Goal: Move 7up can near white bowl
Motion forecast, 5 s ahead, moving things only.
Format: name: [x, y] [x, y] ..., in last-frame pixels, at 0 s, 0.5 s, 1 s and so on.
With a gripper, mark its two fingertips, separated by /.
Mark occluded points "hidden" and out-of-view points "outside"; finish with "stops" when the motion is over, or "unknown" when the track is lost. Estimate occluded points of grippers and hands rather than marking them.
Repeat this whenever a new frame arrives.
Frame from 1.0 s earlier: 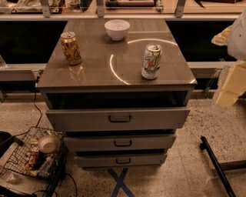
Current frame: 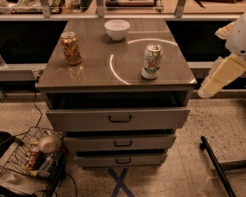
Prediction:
robot gripper: [201, 94]/[216, 34] [195, 86]/[224, 39] [186, 75]/[223, 42] [186, 69]/[225, 37] [177, 69]/[216, 39] [164, 71]/[201, 43] [152, 74]/[185, 48] [148, 76]/[180, 50] [144, 77]/[174, 52] [140, 73]/[166, 50] [141, 67]/[158, 51]

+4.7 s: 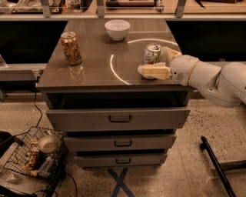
7up can: [151, 62] [149, 62] [147, 63] [146, 62] [150, 45] [148, 28] [146, 24] [143, 26] [140, 28] [138, 29] [138, 29]
robot gripper: [140, 70]/[162, 49] [142, 65]/[156, 52] [141, 64]/[153, 53] [140, 64]/[152, 52] [142, 47]/[154, 36] [140, 29]/[152, 19] [138, 24]/[149, 15] [136, 25]/[146, 17] [134, 26]/[143, 19] [132, 27]/[141, 20] [132, 27]/[140, 20]

